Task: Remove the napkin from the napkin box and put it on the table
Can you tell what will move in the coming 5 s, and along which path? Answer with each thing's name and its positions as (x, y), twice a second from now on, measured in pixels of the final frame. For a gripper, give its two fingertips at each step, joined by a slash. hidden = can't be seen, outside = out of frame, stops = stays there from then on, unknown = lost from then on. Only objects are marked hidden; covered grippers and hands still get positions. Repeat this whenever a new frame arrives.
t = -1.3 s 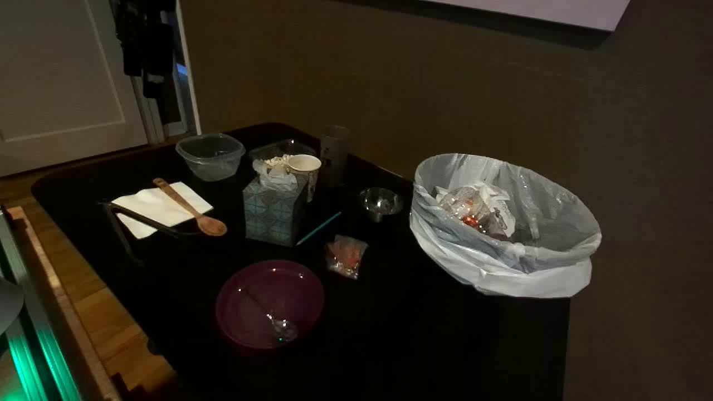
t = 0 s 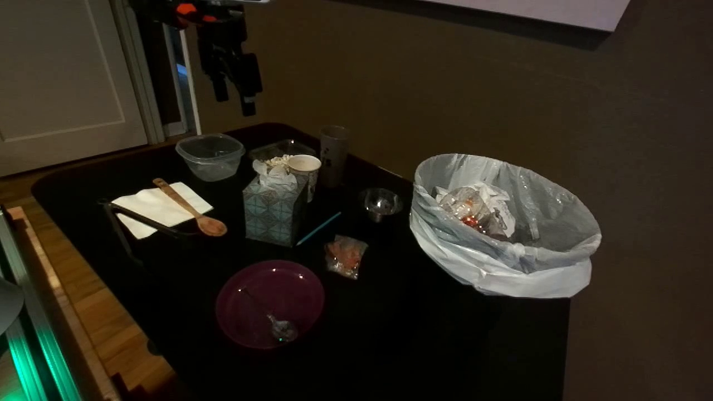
white tissue napkin: (275, 179) (275, 179) (275, 179) (276, 181) (277, 181) (278, 170) (282, 149) (287, 127) (315, 123) (322, 177) (315, 244)
gripper: (249, 114)/(223, 100) (268, 141)/(244, 127) (270, 169)/(248, 155) (266, 178)/(257, 173) (265, 174)/(265, 174) (272, 141)/(271, 141) (264, 108)/(264, 108) (280, 85)/(280, 84) (311, 74)/(311, 74) (317, 75)/(309, 69) (303, 73)/(285, 62)

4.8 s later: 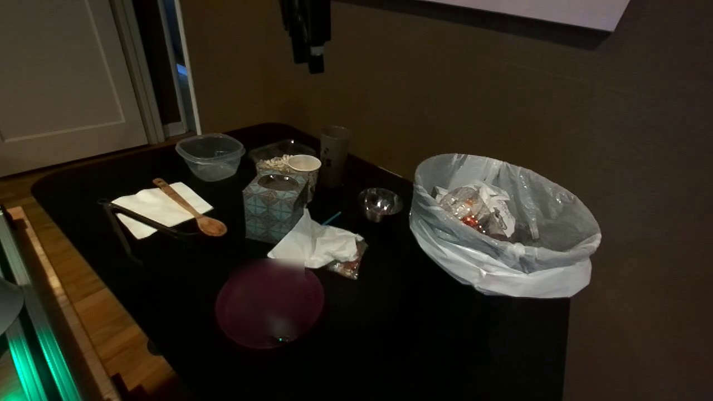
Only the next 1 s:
gripper: (316, 73)/(302, 64) (283, 64)/(263, 55) (275, 50)/(255, 43)

